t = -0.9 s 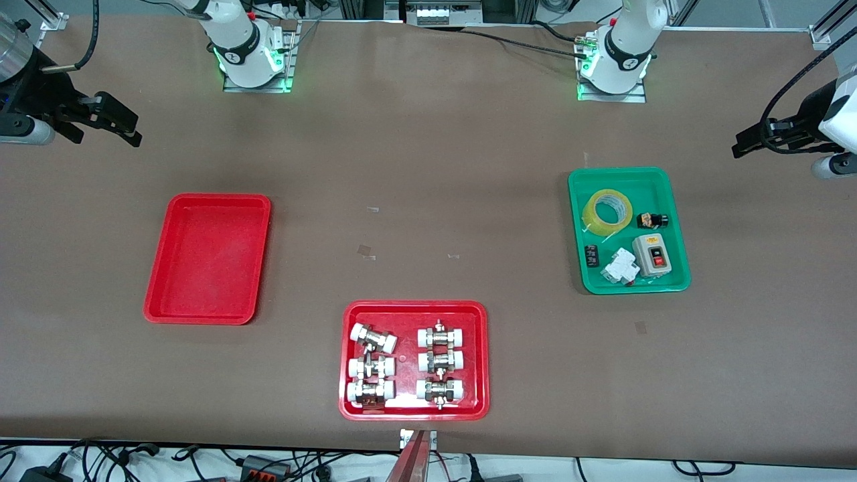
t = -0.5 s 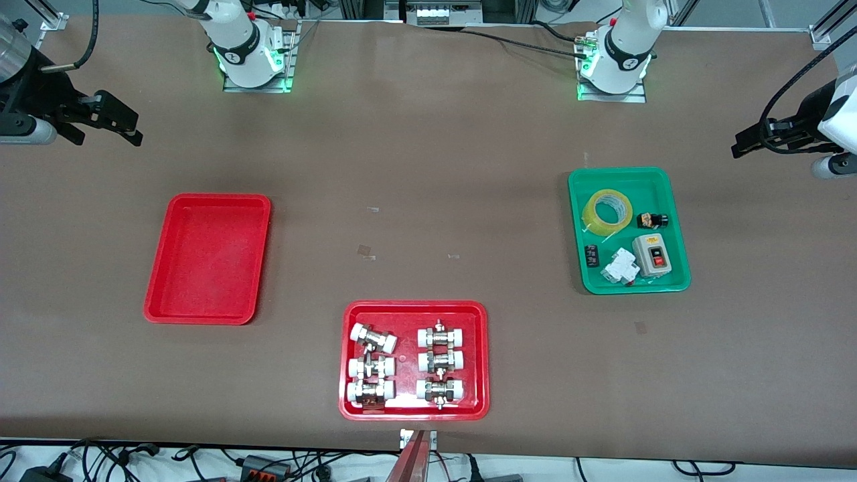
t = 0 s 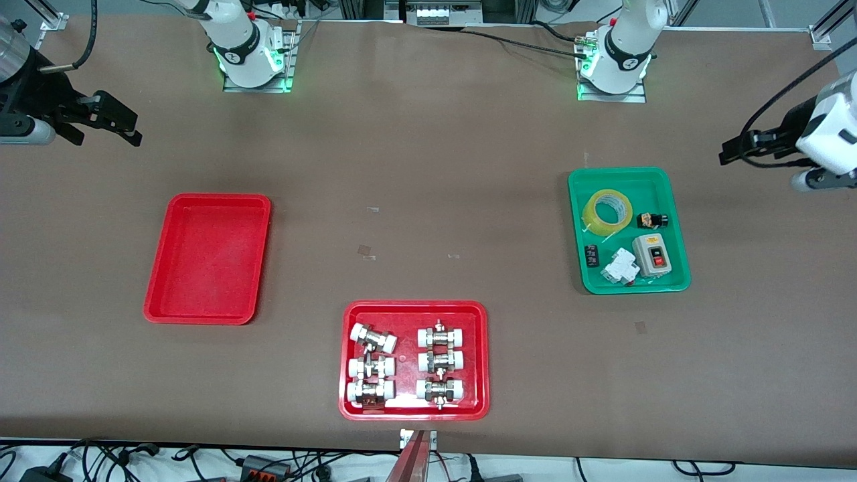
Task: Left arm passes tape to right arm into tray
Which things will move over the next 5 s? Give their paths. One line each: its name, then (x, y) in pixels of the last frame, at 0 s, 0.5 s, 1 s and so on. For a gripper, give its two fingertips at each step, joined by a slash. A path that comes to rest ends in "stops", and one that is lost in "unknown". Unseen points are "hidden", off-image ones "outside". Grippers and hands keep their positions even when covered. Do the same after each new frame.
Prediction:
yellow tape roll: (607, 212) (607, 212) (607, 212) (607, 212) (607, 212) (608, 211) (622, 198) (637, 167) (570, 175) (469, 192) (403, 228)
robot's left gripper: (722, 160)/(772, 154) (670, 193)/(711, 188) (627, 194)/(663, 191) (613, 207)/(646, 203) (618, 209)/(637, 207) (624, 209)/(632, 208) (646, 193)/(654, 193) (667, 157)/(677, 157) (592, 169)/(601, 169) (483, 181)/(490, 177) (403, 201)/(407, 193)
robot's right gripper: (84, 141)/(137, 142) (83, 144)/(136, 146) (83, 145)/(136, 146) (84, 145)/(137, 147) (84, 145)/(137, 147) (84, 145)/(137, 147) (84, 145)/(137, 147) (85, 146)/(137, 147) (105, 155)/(156, 155) (124, 156)/(173, 154) (187, 161)/(223, 153)

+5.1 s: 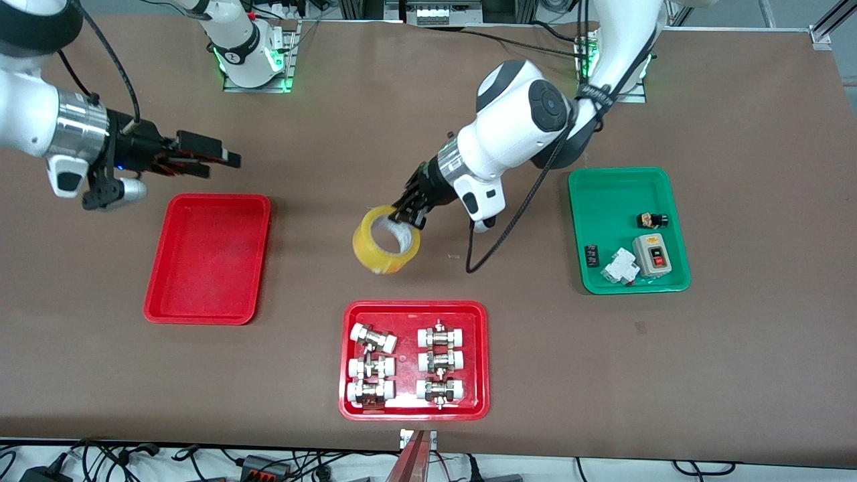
yellow tape roll: (386, 240) (379, 250) (376, 247) (372, 244) (371, 245) (370, 249) (309, 253) (276, 249) (242, 246) (213, 242) (213, 242)
robot's left gripper: (392, 217)/(395, 209) (378, 229)/(377, 219) (370, 222)/(368, 212) (368, 222)/(366, 212) (367, 224)/(365, 214) (382, 244)/(376, 217) (451, 278)/(451, 233) (559, 226)/(589, 198) (642, 175)/(691, 157) (651, 166)/(702, 156) (656, 157)/(706, 147)
robot's right gripper: (208, 171)/(238, 162) (259, 226)/(278, 216) (310, 257)/(335, 246) (344, 254)/(372, 244) (350, 260)/(367, 253) (348, 263)/(365, 255) (288, 267)/(302, 263) (198, 257)/(204, 250) (201, 251)/(207, 244) (190, 264)/(207, 247) (150, 278)/(182, 255)

